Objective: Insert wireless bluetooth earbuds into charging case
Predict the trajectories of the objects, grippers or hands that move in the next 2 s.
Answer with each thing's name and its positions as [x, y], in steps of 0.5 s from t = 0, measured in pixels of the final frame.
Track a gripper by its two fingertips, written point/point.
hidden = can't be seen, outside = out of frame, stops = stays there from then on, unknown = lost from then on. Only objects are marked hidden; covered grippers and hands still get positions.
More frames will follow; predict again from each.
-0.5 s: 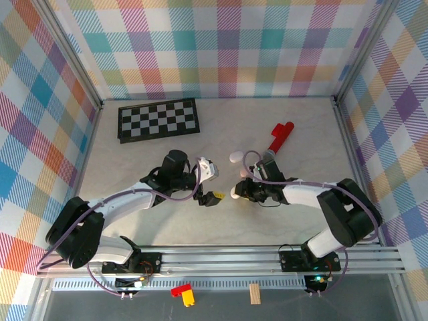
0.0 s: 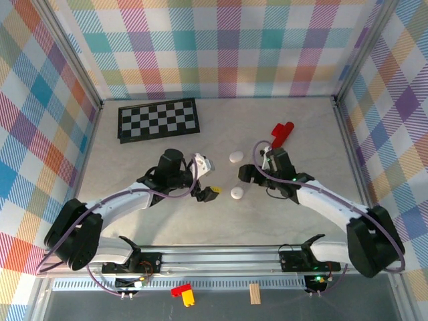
robot's left gripper: [213, 167]/[220, 190] [158, 154]/[180, 162] [138, 161]/[160, 162] [139, 157]/[161, 158] [139, 157]/[161, 158]
robot's right gripper: [244, 172]/[261, 174] [274, 156]/[298, 153] [288, 155]/[311, 155] [285, 155]/[307, 154] [285, 155]/[307, 154]

